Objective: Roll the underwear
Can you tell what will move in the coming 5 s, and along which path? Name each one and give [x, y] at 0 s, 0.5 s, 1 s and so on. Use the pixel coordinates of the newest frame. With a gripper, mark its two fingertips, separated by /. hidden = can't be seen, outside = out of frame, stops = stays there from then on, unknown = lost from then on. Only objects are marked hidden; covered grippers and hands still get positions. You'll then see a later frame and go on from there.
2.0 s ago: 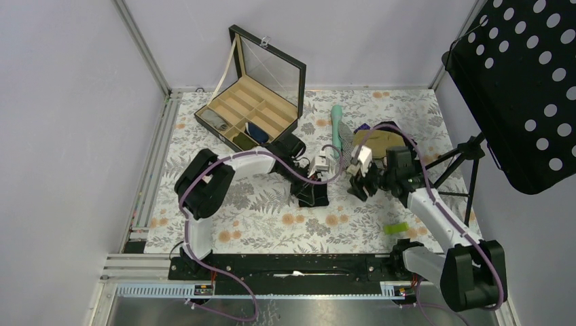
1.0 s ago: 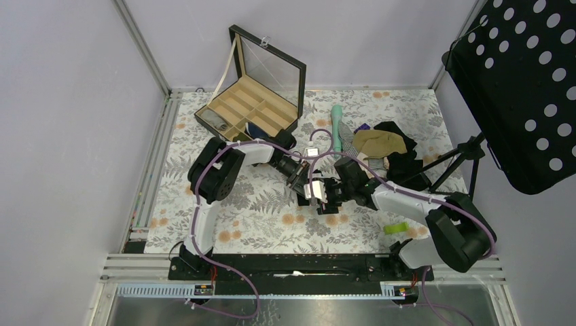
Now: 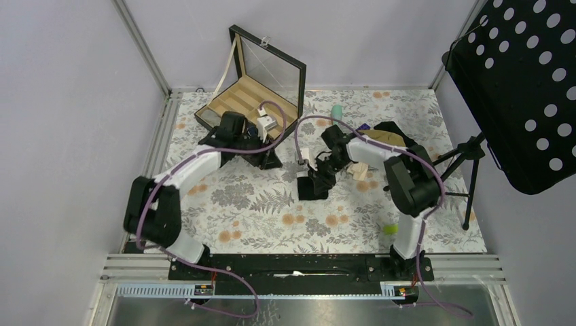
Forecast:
robot's left gripper: [278, 159]/[283, 165] [305, 182]/[305, 196] [314, 188]/[311, 201] [315, 192]/[314, 193] [315, 201]/[315, 202] [317, 197]/[317, 197] [317, 197]/[317, 197] [300, 177]/[302, 179] [286, 170]/[289, 183] [307, 182]/[307, 195] [314, 183]/[315, 189]
robot's right gripper: [315, 193]/[315, 190] [318, 191]/[319, 189] [318, 190]/[319, 189] [319, 186]/[322, 182] [347, 160]/[354, 150] [337, 203]/[340, 186] [320, 204]/[319, 191] [319, 198]/[319, 197] [319, 190]/[319, 189] stops

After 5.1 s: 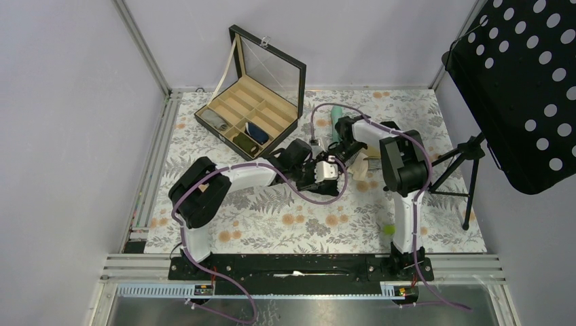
black underwear: [322, 188] [325, 189] [329, 189] [329, 189] [329, 188] [324, 184] [322, 181] [323, 181] [322, 179] [308, 173] [274, 112]
robot's left gripper: [317, 182]/[317, 188] [322, 187]/[322, 190] [324, 188]/[324, 191] [324, 189]/[324, 192] [321, 187]/[322, 192] [271, 165]/[275, 177] [304, 185]/[303, 204] [321, 174]/[319, 191] [324, 181]/[323, 185] [302, 172]/[301, 177] [264, 107]/[264, 113]
robot's right gripper: [322, 188]/[325, 184] [344, 173]/[350, 164] [350, 196]/[355, 182] [334, 204]/[330, 186] [332, 195]/[330, 187] [325, 188]/[323, 182] [325, 188]/[324, 183] [325, 189]/[325, 185] [326, 189]/[326, 184] [345, 166]/[348, 151] [353, 184]/[360, 168]

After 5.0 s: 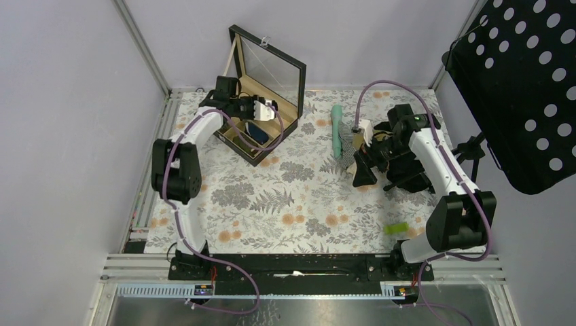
black underwear: [272, 107] [267, 109] [260, 106] [272, 117] [269, 124] [268, 129] stops
robot's left gripper: [263, 105]/[263, 111] [260, 104]/[261, 110] [254, 100]/[254, 105] [266, 116]/[264, 121] [265, 123]/[263, 127] [262, 131]/[259, 135] [266, 133]/[263, 138] [271, 129]/[266, 137] [271, 123]/[265, 135] [268, 122]/[263, 134] [263, 124]/[258, 138]
robot's right gripper: [353, 185]/[360, 170] [356, 195]/[364, 181] [355, 196]/[363, 182] [357, 201]/[364, 188] [358, 202]/[366, 190] stops

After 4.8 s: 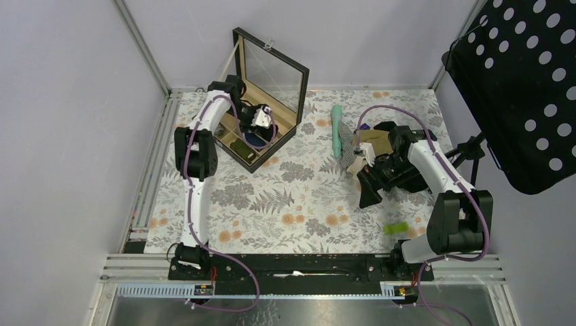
robot's left gripper: [265, 121]/[260, 134] [263, 122]/[258, 135] [264, 97]/[269, 110] [281, 121]/[284, 123] [270, 126]/[273, 127] [270, 130]/[270, 130] [270, 130]/[271, 130] [268, 134]/[268, 134] [259, 110]/[263, 112] [251, 127]/[255, 128] [252, 118]/[256, 120]

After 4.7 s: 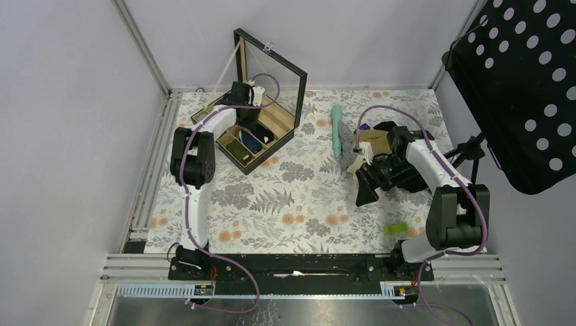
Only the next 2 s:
robot's left gripper: [251, 126]/[254, 127] [257, 121]/[261, 123] [263, 137]/[267, 138] [244, 100]/[267, 110] [236, 117]/[260, 117]
robot's right gripper: [357, 204]/[363, 192] [356, 200]/[363, 187] [357, 202]/[364, 190] [354, 157]/[371, 149] [358, 121]/[380, 118]

